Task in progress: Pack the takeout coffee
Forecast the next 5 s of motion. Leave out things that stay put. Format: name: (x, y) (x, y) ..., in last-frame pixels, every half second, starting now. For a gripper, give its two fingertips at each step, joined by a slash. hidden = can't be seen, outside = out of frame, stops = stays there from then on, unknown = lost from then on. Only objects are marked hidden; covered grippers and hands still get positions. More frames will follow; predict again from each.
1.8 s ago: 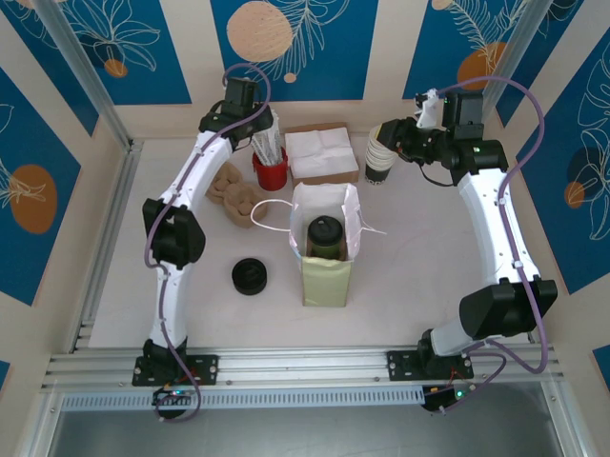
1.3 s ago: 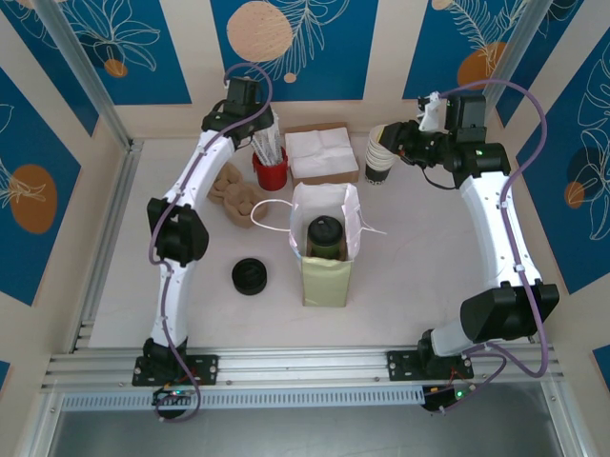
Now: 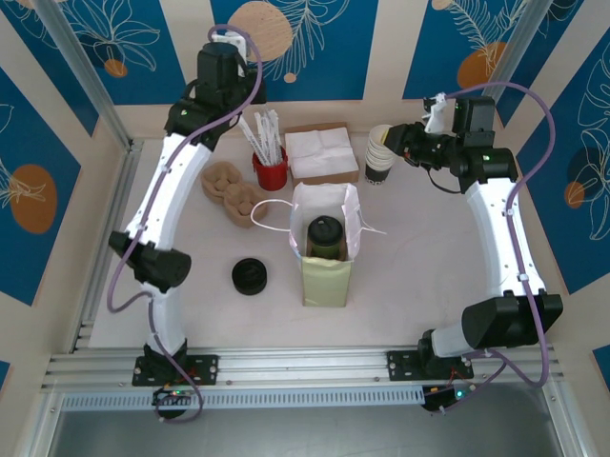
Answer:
white paper-wrapped straw: (263, 116) (289, 175) (315, 234) (306, 236) stops
robot's left gripper: (256, 74)/(257, 74) (294, 95)/(296, 96) (318, 195)/(320, 196) (274, 188)/(297, 198) (230, 204)/(255, 211) (227, 212)/(252, 218) (213, 216)/(237, 221) (213, 218)/(235, 222) (211, 219)/(236, 223) (203, 224)/(228, 227) (194, 228)/(218, 231)
robot's right gripper: (383, 138)/(388, 142) (387, 133)/(393, 137) (367, 123)/(374, 127) (333, 121)/(342, 123) (323, 121)/(333, 121) (315, 143)/(327, 141) (317, 147)/(330, 144) (318, 157)/(335, 153) (319, 160)/(339, 156) (322, 160)/(335, 157) (324, 156)/(332, 154)

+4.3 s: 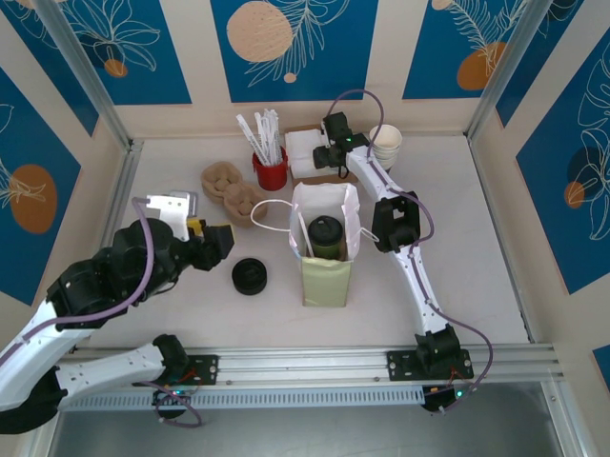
white paper napkin: (320, 152) (319, 152) (319, 151) (319, 140) (321, 123) (322, 136) (322, 193) (316, 213) (315, 221) (315, 222) (309, 227)
robot's left gripper: (207, 222)/(231, 226) (193, 227)/(217, 230) (193, 229)/(218, 232) (188, 230)/(215, 233) (201, 225)/(235, 227) (230, 214)/(265, 221) (231, 211)/(267, 220) (226, 211)/(262, 219) stops
robot's right gripper: (320, 160)/(338, 157) (324, 160)/(333, 158) (326, 149)/(330, 148) (331, 118)/(332, 118) (346, 80)/(347, 80) (354, 154)/(354, 155) (346, 191)/(346, 192) (339, 213)/(340, 213) (337, 192)/(354, 199) (314, 212)/(328, 214) (315, 229)/(322, 229)

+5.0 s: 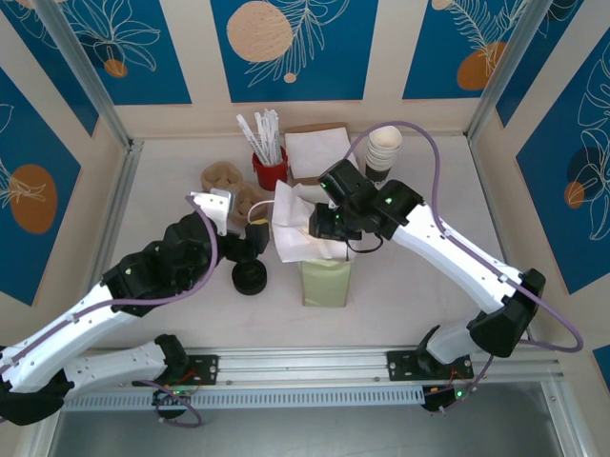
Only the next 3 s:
white paper napkin: (309, 227) (315, 227) (321, 227) stops
robot's left gripper: (226, 213)/(263, 222) (224, 216)/(261, 225) (223, 217)/(261, 225) (204, 211)/(246, 215) (163, 216)/(203, 213) (154, 233)/(189, 226) (173, 223)/(207, 221)
robot's right gripper: (315, 229)/(323, 229) (323, 228)/(329, 228) (312, 207)/(326, 208) (325, 186)/(344, 187) (418, 179)/(450, 193) (411, 201)/(442, 213) (388, 217)/(420, 220)

